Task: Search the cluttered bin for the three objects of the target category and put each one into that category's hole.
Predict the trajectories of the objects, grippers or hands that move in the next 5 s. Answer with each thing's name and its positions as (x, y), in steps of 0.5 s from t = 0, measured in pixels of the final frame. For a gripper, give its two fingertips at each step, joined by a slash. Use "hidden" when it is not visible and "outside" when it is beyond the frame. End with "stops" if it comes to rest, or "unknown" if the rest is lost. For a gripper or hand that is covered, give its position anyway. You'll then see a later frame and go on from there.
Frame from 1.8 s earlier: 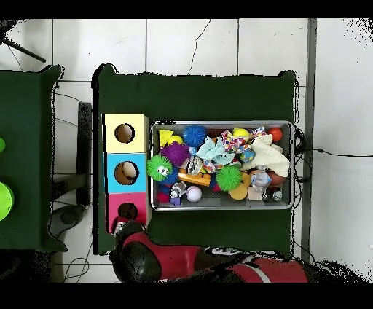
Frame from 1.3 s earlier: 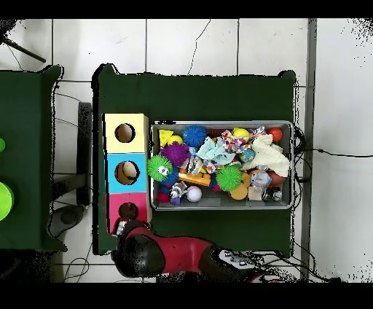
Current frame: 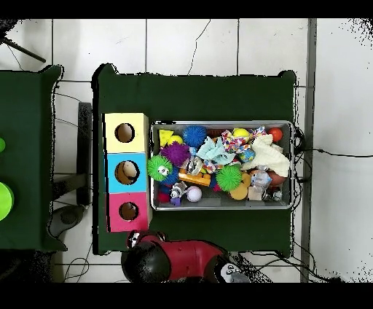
gripper: (146, 230)/(146, 230) (161, 222)/(161, 222) (173, 208)/(173, 208) (194, 201)/(194, 201) (210, 197)/(210, 197) (219, 192)/(219, 192) (218, 188)/(218, 188) (220, 185)/(220, 185) (223, 172)/(223, 172) (230, 161)/(230, 161) (232, 150)/(232, 150)

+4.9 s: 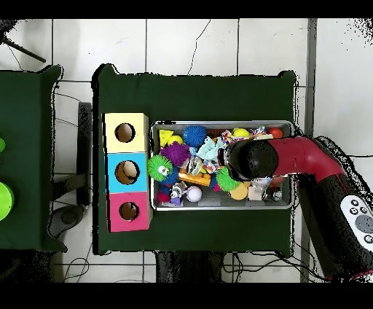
gripper: (232, 151)/(232, 151) (232, 148)/(232, 148) (241, 155)/(241, 155) (257, 166)/(258, 166) (253, 180)/(264, 178) (245, 188)/(256, 186) (235, 189)/(245, 187) (238, 187)/(248, 185) (245, 178)/(256, 175) (244, 169)/(255, 166) (242, 164)/(253, 161)

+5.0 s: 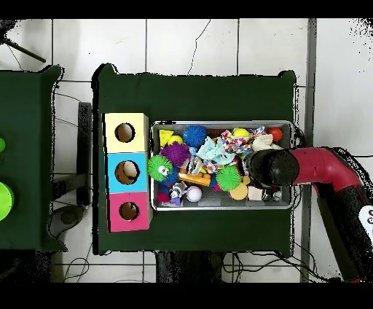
gripper: (243, 164)/(254, 161) (237, 162)/(248, 159) (234, 164)/(244, 161) (234, 164)/(245, 161) (240, 168)/(250, 166) (246, 172)/(256, 170) (247, 175)/(257, 173) (240, 173)/(250, 171) (236, 175)/(240, 174) (235, 175)/(236, 175) (236, 177)/(237, 177)

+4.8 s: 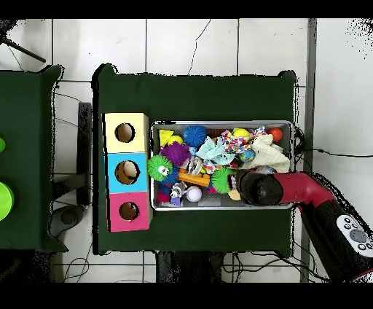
green spiky ball: (223, 181) (222, 182) (221, 184) (215, 188) (206, 193) (197, 195) (188, 195) (184, 196) (183, 196) (181, 198) (179, 199)
grey and white plush toy: (178, 191) (178, 191) (178, 191) (178, 191) (177, 191) (176, 191) (172, 190) (168, 190) stops
gripper: (235, 175)/(236, 175) (234, 179)/(235, 178) (230, 182)/(231, 182) (219, 190)/(220, 190) (205, 198)/(205, 198) (190, 198)/(191, 197) (170, 196)/(171, 196) (163, 198)/(164, 198) (164, 198)/(165, 198) (162, 199)/(163, 199) (163, 203)/(164, 203)

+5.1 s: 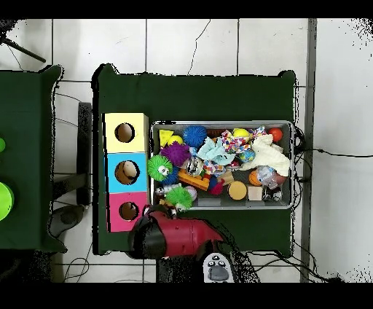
gripper: (164, 203)/(165, 203) (169, 204)/(170, 204) (169, 196)/(170, 196) (166, 194)/(167, 194) (166, 189)/(167, 189) (163, 182)/(164, 182) stops

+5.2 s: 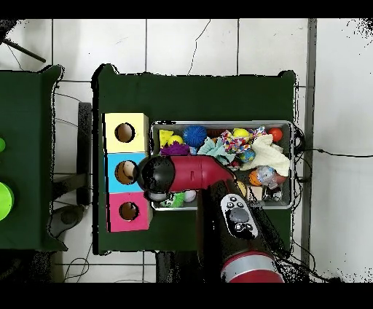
green spiky ball: (173, 196) (168, 196) (164, 197) hidden hidden hidden hidden hidden hidden hidden hidden
gripper: (161, 182)/(162, 182) (149, 183)/(151, 183) (139, 188)/(140, 188) (136, 193)/(137, 193) (140, 192)/(141, 192) (132, 194)/(133, 194) (120, 196)/(122, 197) (122, 194)/(123, 194) (123, 189)/(124, 189) stops

